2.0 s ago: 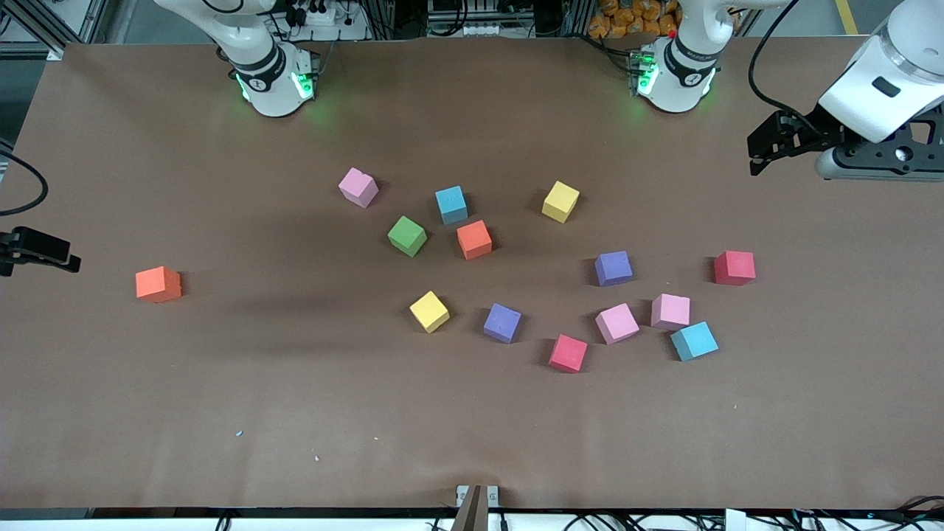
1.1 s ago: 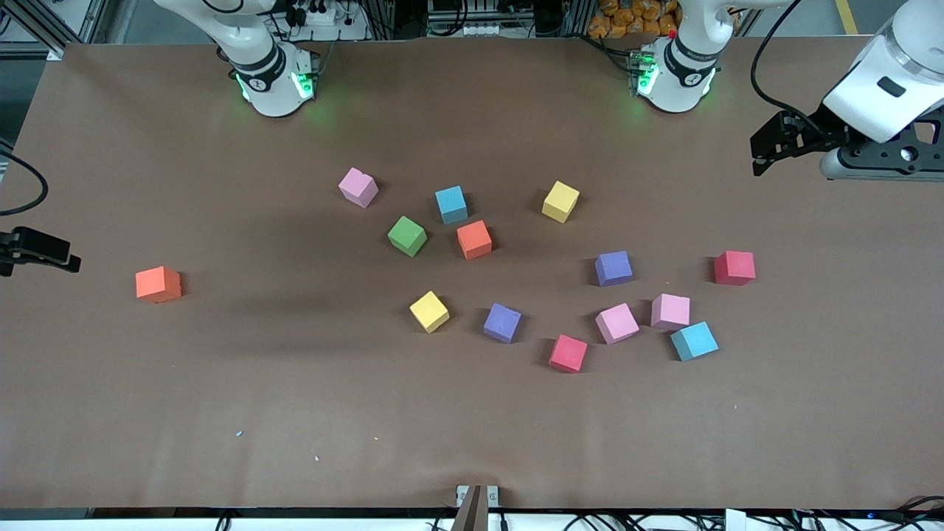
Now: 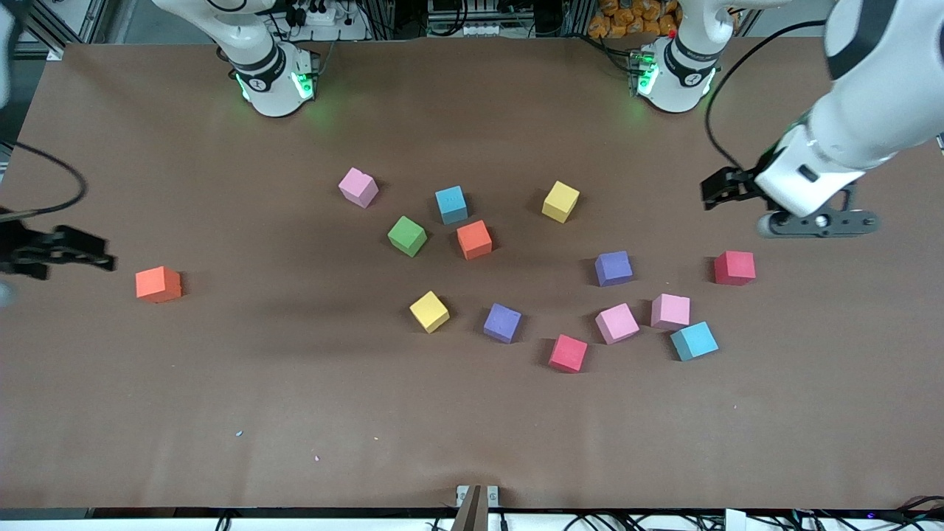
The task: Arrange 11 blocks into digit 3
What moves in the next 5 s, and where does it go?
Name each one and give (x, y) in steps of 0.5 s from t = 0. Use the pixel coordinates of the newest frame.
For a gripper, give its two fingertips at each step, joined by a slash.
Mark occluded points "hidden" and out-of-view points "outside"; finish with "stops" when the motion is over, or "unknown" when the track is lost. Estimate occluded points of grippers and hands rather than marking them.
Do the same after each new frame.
robot's left gripper: (707, 206)/(764, 205) (624, 212)/(674, 208) (578, 212)/(620, 198) (548, 220)/(581, 196) (517, 235)/(548, 212) (485, 244)/(518, 223) (493, 260)/(526, 238) (485, 255)/(518, 236) (458, 241)/(491, 223) (434, 210)/(467, 194) (436, 213)/(468, 198)
robot's right gripper: (50, 272)/(112, 264) (149, 265)/(205, 250) (220, 281)/(268, 275) (274, 252)/(317, 250) (286, 223)/(325, 209) (317, 206)/(353, 185) (328, 206)/(362, 184) (333, 203)/(365, 181) (348, 192)/(375, 166) (337, 202)/(363, 175) (340, 203)/(364, 177)

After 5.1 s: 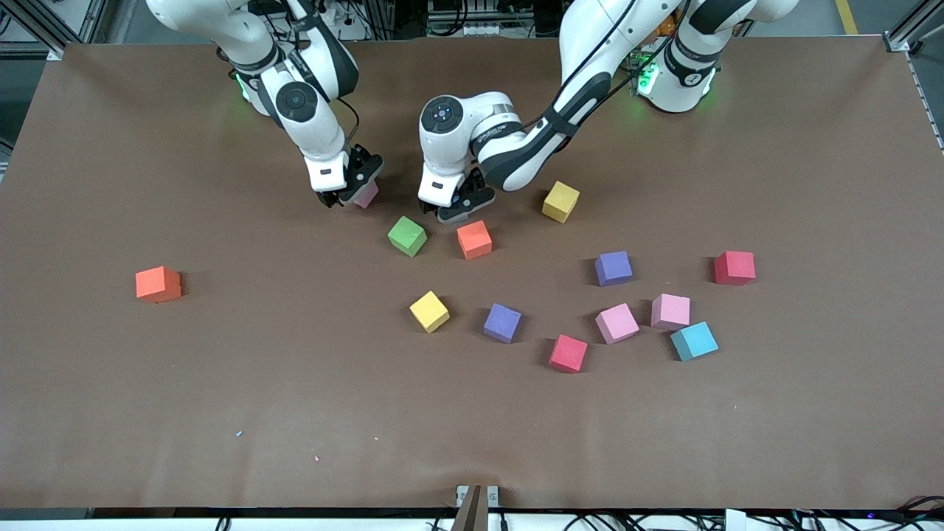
pink cube: (358, 187) (358, 187) (358, 187) (363, 187) (363, 187) (363, 187) (363, 187) (364, 187) (369, 184) (380, 177) (403, 167)
teal cube: hidden hidden hidden hidden (463, 191) (468, 184) (473, 177) (477, 172) stops
robot's left gripper: (436, 213)/(469, 198) (439, 212)/(471, 198) (443, 213)/(463, 204) (440, 216)/(456, 201) (458, 196)/(468, 177) (467, 180)/(473, 161) (475, 179)/(477, 159) (474, 182)/(476, 163) (480, 192)/(481, 172) (481, 197)/(482, 165) (479, 193)/(480, 160)
robot's right gripper: (340, 203)/(364, 177) (339, 202)/(363, 176) (340, 199)/(364, 172) (351, 191)/(373, 163) (344, 200)/(365, 172) (346, 201)/(366, 174) (350, 199)/(367, 175) (354, 195)/(366, 178) (359, 191)/(369, 173) (371, 186)/(377, 166) (399, 180)/(400, 161)

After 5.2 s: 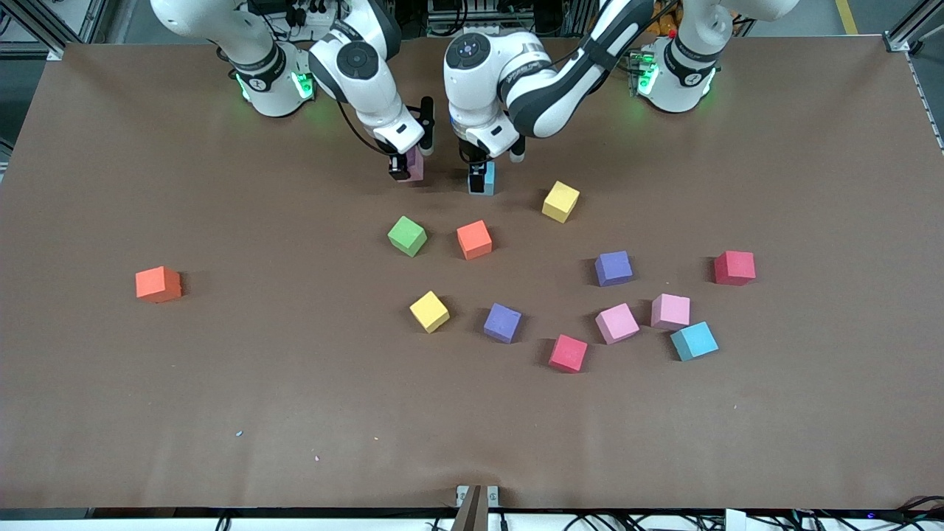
pink cube: (411, 164) (413, 164) (423, 167) (435, 170) (446, 174) (454, 177) stops
robot's left gripper: (479, 191)/(480, 157) (499, 202)/(503, 167) (535, 223)/(547, 187) (552, 217)/(569, 184) (550, 206)/(567, 175) (560, 213)/(577, 183) (561, 219)/(576, 189) (557, 216)/(573, 187) (557, 215)/(566, 195) (556, 220)/(560, 198) (549, 214)/(551, 192)
robot's right gripper: (405, 177)/(406, 157) (406, 176)/(407, 157) (423, 178)/(424, 158) (435, 182)/(436, 162) (441, 185)/(443, 165) (451, 188)/(453, 169) (453, 191)/(455, 172) (454, 190)/(456, 172) (455, 191)/(456, 172) (455, 190)/(457, 171) (456, 195)/(459, 164)

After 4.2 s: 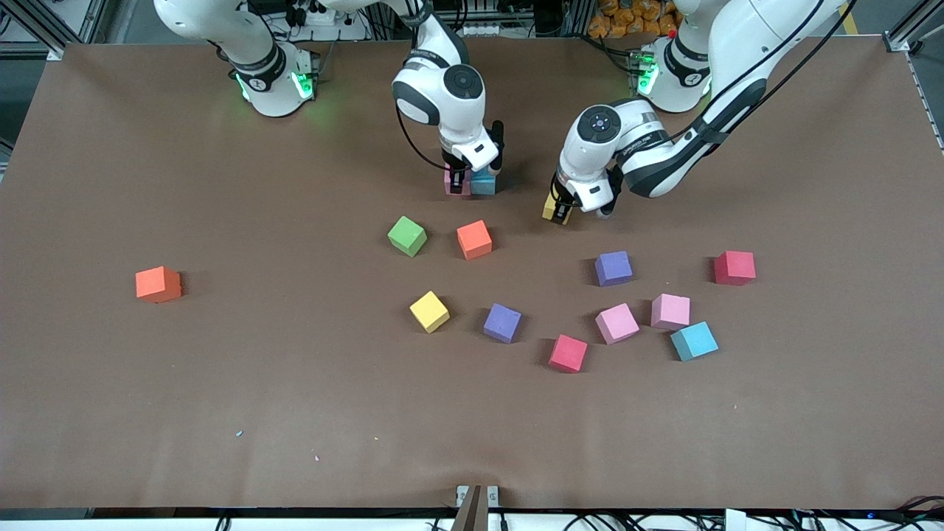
yellow cube: (559, 205) (555, 202) (552, 200) (547, 196) (536, 189) (522, 185) (518, 188) (515, 189) (514, 187) (512, 185) (504, 181)
robot's left gripper: (557, 218)/(564, 198) (553, 217)/(556, 196) (550, 213)/(551, 191) (549, 210)/(549, 188) (539, 202)/(540, 181) (522, 198)/(524, 177) (518, 202)/(520, 181) (517, 202)/(518, 181) (515, 201)/(516, 179) (513, 198)/(514, 177) (506, 194)/(507, 173)
robot's right gripper: (455, 191)/(457, 172) (456, 193)/(458, 167) (457, 195)/(460, 165) (454, 192)/(457, 160) (444, 192)/(447, 160) (422, 204)/(430, 170) (381, 236)/(398, 201) (364, 259)/(385, 223) (366, 260)/(396, 230) (364, 263)/(397, 238) (374, 254)/(406, 229)

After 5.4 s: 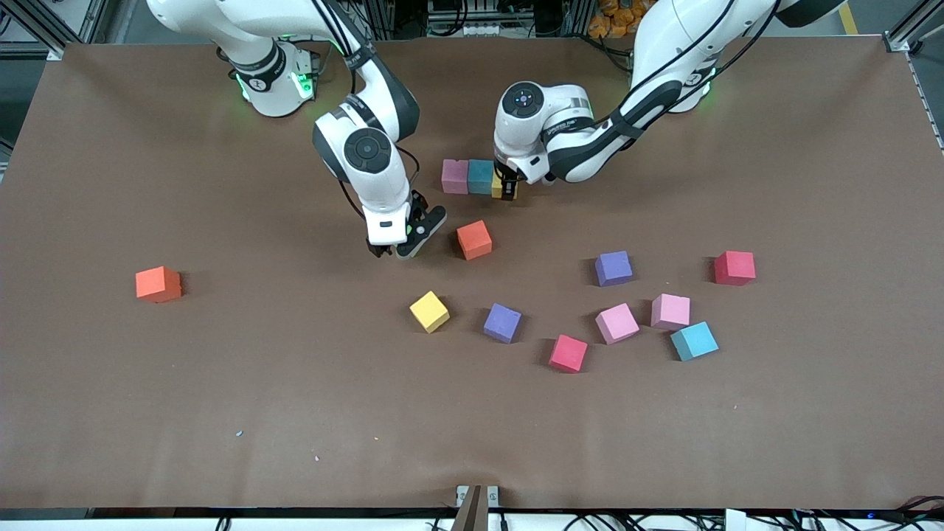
robot's left gripper: (505, 196)/(507, 172) (509, 199)/(511, 166) (505, 193)/(507, 160) (515, 194)/(517, 159) (536, 232)/(536, 195) (566, 278)/(569, 240) (591, 315)/(599, 277) (607, 331)/(620, 293) (633, 350)/(649, 312) (608, 329)/(633, 297) (596, 309)/(628, 285)
robot's right gripper: (388, 251)/(415, 223) (395, 247)/(420, 220) (395, 249)/(419, 221) (396, 250)/(411, 233) (396, 244)/(416, 232) (417, 220)/(440, 215) (442, 199)/(466, 198) stops

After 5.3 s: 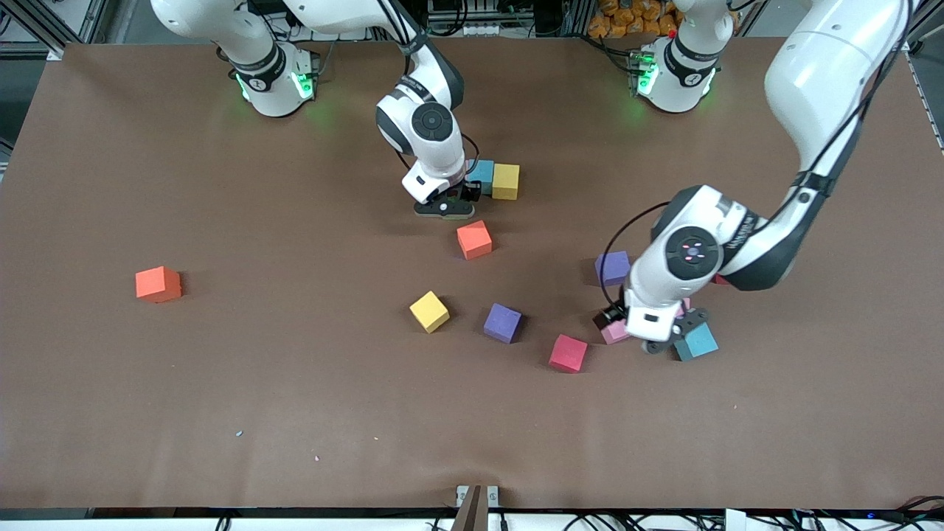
robot's left gripper: (605, 322)/(640, 299) (663, 335)/(701, 310) (679, 323)/(719, 300) (672, 317)/(714, 296) (659, 304)/(702, 285) (619, 290)/(660, 275) (598, 287)/(635, 274) (599, 286)/(636, 272) (593, 281)/(628, 268) (595, 280)/(630, 268) (602, 281)/(624, 272)

